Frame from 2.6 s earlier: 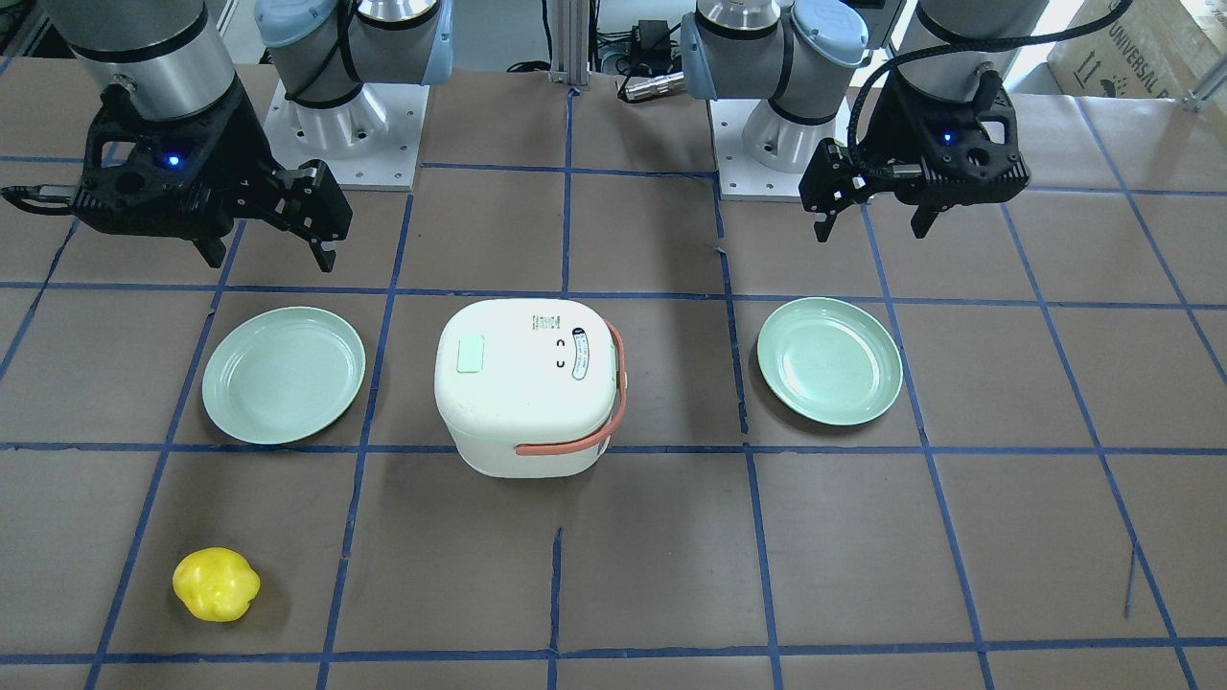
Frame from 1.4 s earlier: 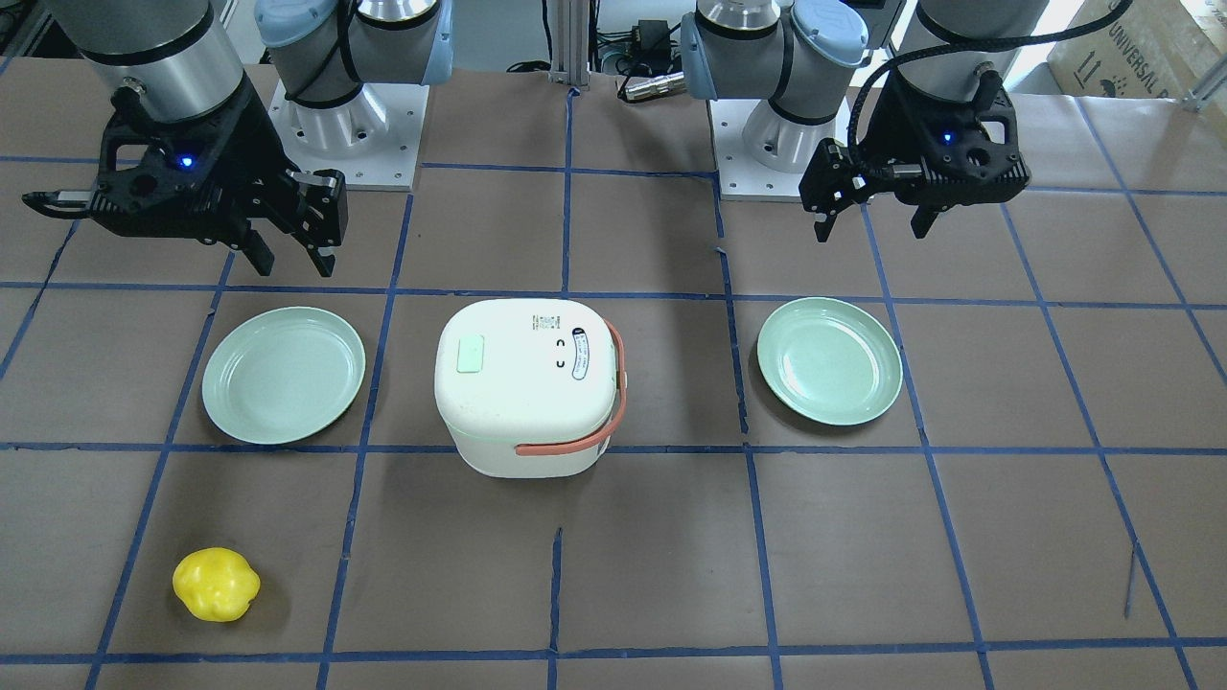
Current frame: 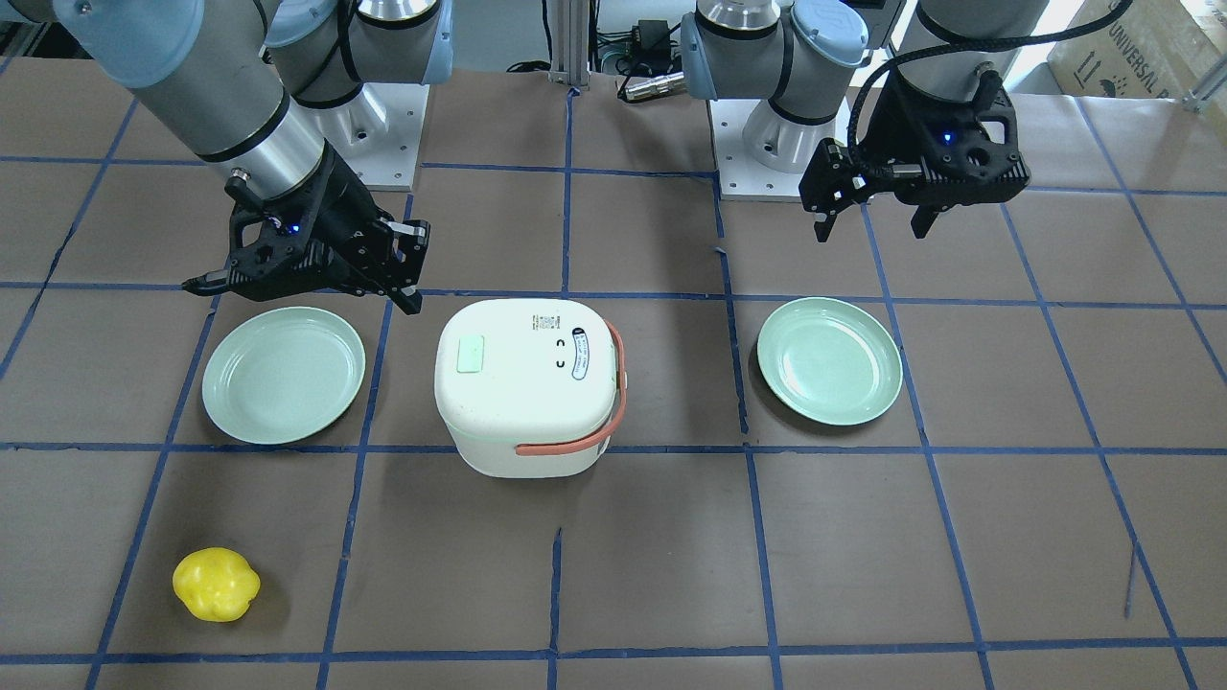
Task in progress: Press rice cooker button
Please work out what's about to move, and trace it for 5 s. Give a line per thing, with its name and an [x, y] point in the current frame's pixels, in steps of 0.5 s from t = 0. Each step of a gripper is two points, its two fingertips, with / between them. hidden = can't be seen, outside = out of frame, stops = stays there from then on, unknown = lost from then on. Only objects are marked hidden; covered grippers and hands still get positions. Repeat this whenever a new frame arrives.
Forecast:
robot's right gripper: [423, 304]/[422, 304] [444, 300]/[444, 300] [453, 318]/[453, 318] [449, 339]/[449, 339] [453, 346]/[453, 347] [469, 353]/[469, 353] stops

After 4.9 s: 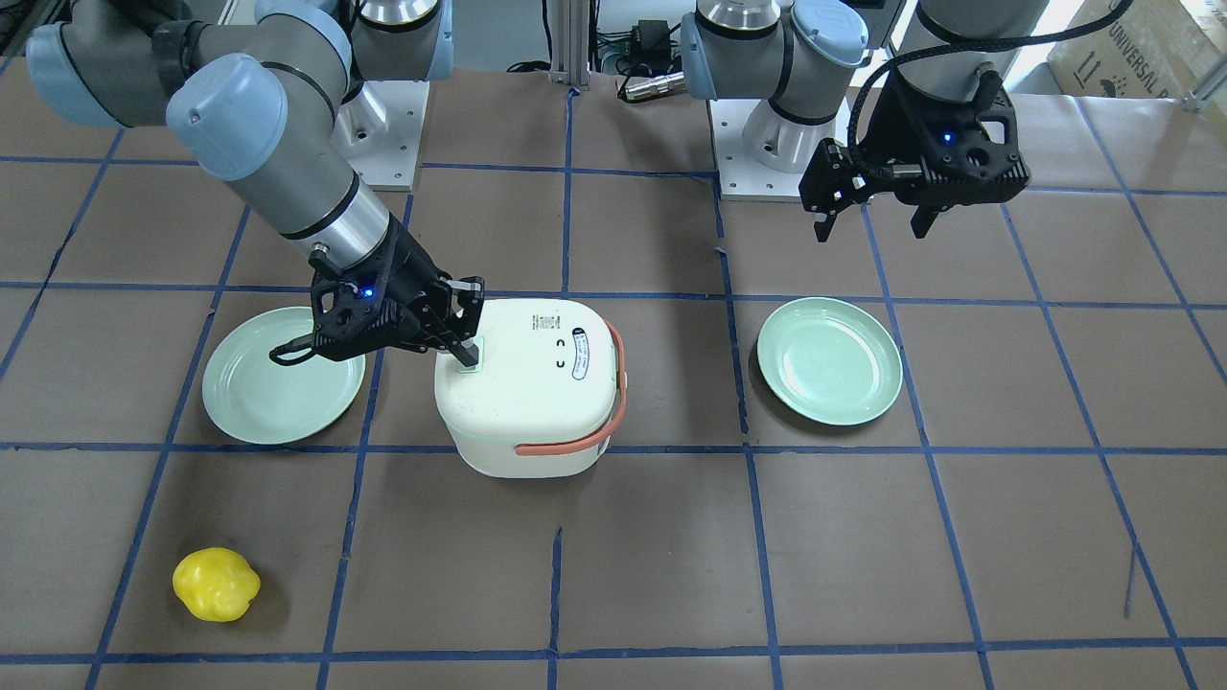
robot's right gripper: [473, 356]/[473, 356] [474, 360]/[474, 360] [473, 361]/[472, 361] [474, 350]/[443, 360] [454, 320]/[370, 338] [417, 298]/[324, 306] [365, 270]/[265, 264] [347, 247]/[243, 238] [358, 238]/[256, 230] stops

